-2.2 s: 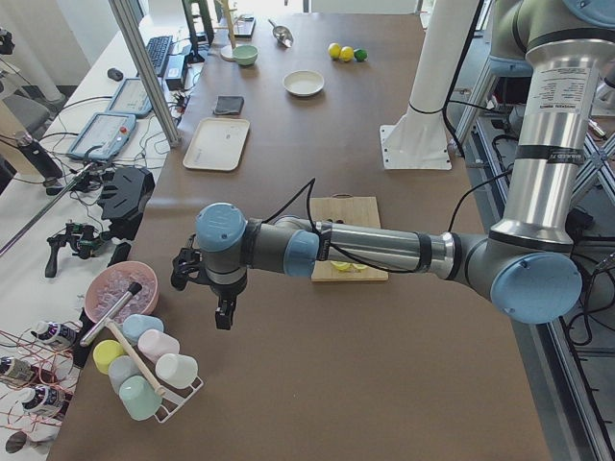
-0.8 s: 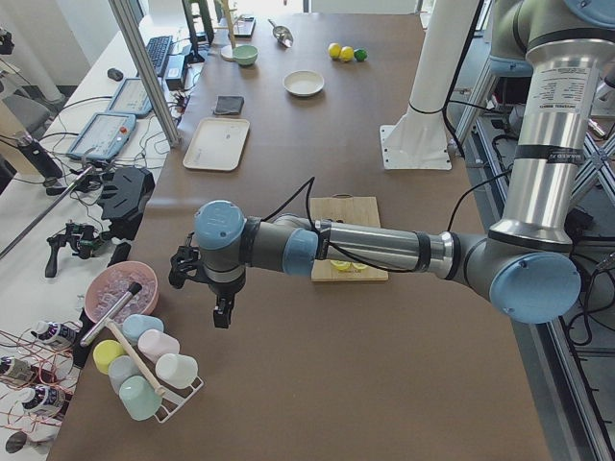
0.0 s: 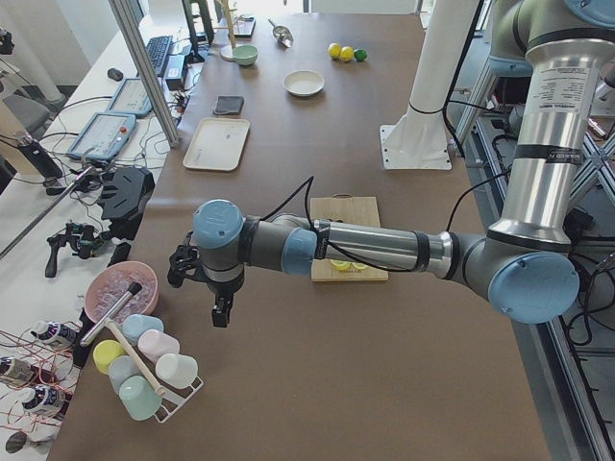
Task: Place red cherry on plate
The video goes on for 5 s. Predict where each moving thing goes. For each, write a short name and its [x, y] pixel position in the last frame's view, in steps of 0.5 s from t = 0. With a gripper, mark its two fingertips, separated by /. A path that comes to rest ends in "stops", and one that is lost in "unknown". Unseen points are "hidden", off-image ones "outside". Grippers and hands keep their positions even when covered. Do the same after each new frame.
robot's right gripper: [284, 6]/outside [285, 6]/outside [285, 7]/outside [282, 15]/[282, 7] [280, 40]/[280, 33] [288, 62]/[286, 56] [297, 75]/[293, 67] [299, 77]/[296, 72] [300, 74]/[299, 74] [301, 71]/[301, 71] [294, 72]/[294, 72]

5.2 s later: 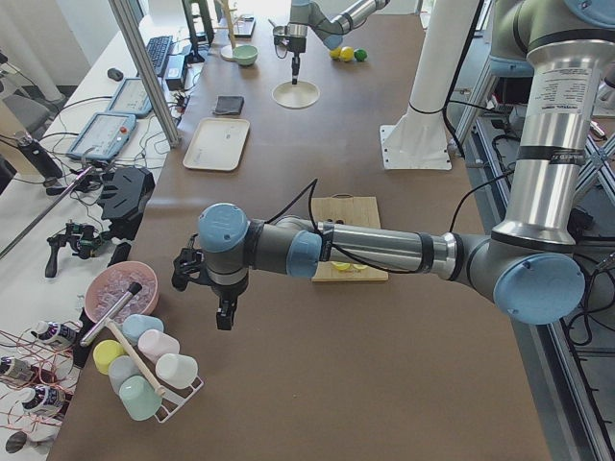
round cream plate: [296, 94] [296, 120] [295, 135] [296, 141] stops
robot's left gripper: [229, 323]/[237, 288] [229, 324]/[237, 289] [230, 325]/[237, 290] [230, 325]/[237, 290] [225, 317]/[234, 283] [210, 274]/[227, 245] [226, 236]/[237, 210] [272, 211]/[275, 189] [309, 211]/[310, 191] [327, 223]/[328, 206] [332, 223]/[333, 211]
robot's right gripper: [293, 84]/[293, 84] [297, 112]/[297, 112] [296, 123]/[296, 123] [297, 127]/[297, 127] [293, 127]/[295, 122] [278, 103]/[282, 98] [268, 80]/[272, 75] [268, 66]/[270, 59] [268, 61]/[270, 54] stops

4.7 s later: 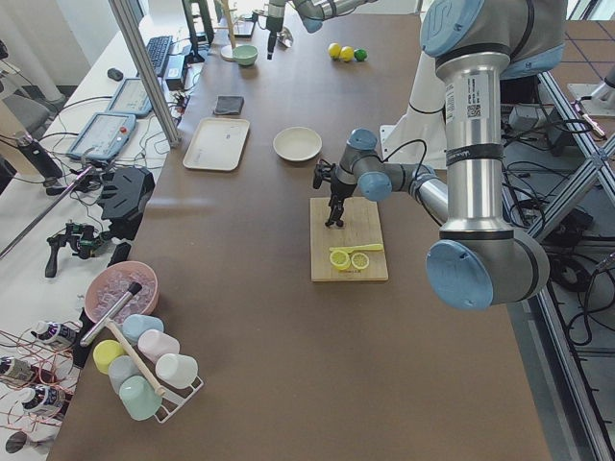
pair of dark red cherries: [334, 223] [334, 223] [334, 223] [326, 218] [309, 208] [292, 197] [280, 159] [287, 150] [294, 143] [298, 146] [299, 147]
robot's left gripper: [330, 224]/[330, 208] [332, 221]/[333, 214] [331, 221]/[331, 214] [330, 220]/[330, 220] [313, 216]/[313, 216] [290, 193]/[290, 192] [277, 150]/[278, 149] [288, 136]/[288, 135] [293, 141]/[293, 141] [297, 145]/[297, 141] [294, 141]/[296, 128]

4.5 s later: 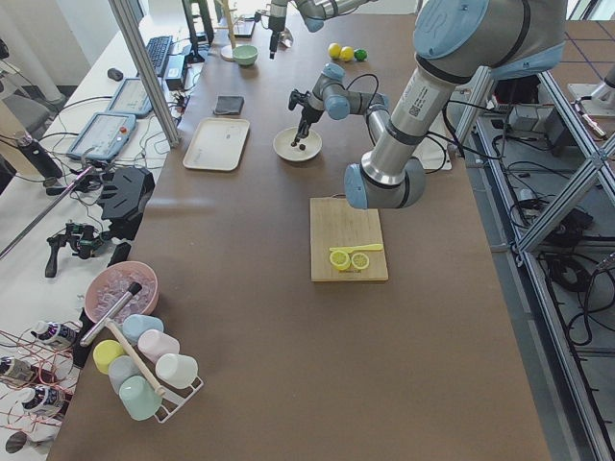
robot's left gripper: [297, 145]/[297, 141] [293, 141]/[295, 127] [249, 149]/[257, 135] [216, 183]/[226, 167] [206, 243]/[216, 220] [211, 292]/[221, 261] [225, 308]/[233, 274] [226, 311]/[233, 278] stops
robot's right gripper: [271, 59]/[273, 53] [271, 59]/[273, 52] [271, 52]/[273, 44] [275, 31]/[275, 21] [288, 12]/[288, 3] [295, 9]/[296, 1] stops

